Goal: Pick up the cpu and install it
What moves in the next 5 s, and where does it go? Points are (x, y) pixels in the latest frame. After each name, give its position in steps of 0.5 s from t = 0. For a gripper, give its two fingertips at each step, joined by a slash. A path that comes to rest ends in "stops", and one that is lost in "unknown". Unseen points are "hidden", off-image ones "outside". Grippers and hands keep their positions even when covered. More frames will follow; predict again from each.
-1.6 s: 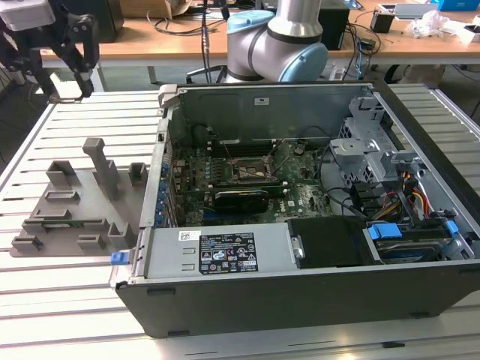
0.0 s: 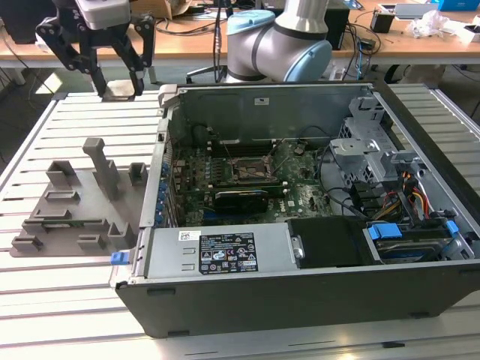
silver square CPU chip: (119, 90) (128, 90) (136, 90) (145, 90) (156, 91) (175, 94) (183, 95) (191, 96) (201, 98) (211, 101) (220, 103)
gripper: (143, 93)/(112, 93) (152, 93)/(121, 93) (159, 92)/(127, 93) (168, 93)/(137, 93) (180, 95)/(150, 95) (197, 98)/(167, 99) (205, 99)/(175, 100) (214, 101)/(185, 101) (224, 103)/(195, 103) (234, 106)/(205, 106) (239, 107)/(210, 108)

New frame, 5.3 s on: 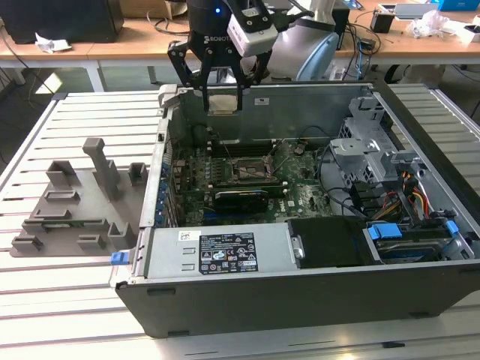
silver square CPU chip: (223, 104) (227, 106) (230, 109) (232, 113) (235, 115) (238, 116) (243, 117) (247, 118) (250, 120) (252, 123) (255, 126)
gripper: (242, 109)/(213, 109) (246, 111)/(218, 111) (249, 113)/(221, 113) (251, 117)/(223, 117) (253, 120)/(226, 120) (256, 121)/(230, 121) (260, 121)/(234, 122) (265, 123)/(239, 123) (267, 124)/(242, 125) (269, 126)/(244, 127) (270, 129)/(246, 129)

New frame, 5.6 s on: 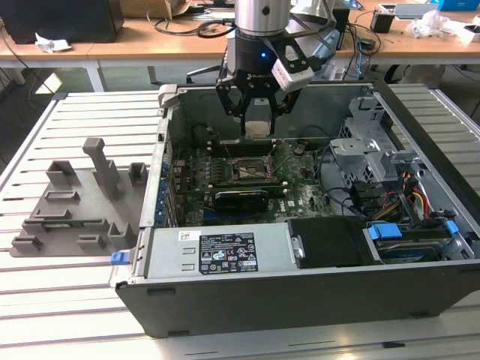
silver square CPU chip: (257, 130) (258, 133) (259, 135) (259, 137) (259, 138) (259, 139) stops
gripper: (273, 133)/(249, 134) (275, 136)/(250, 136) (275, 139)/(251, 140) (275, 143)/(251, 143) (275, 144)/(251, 145) stops

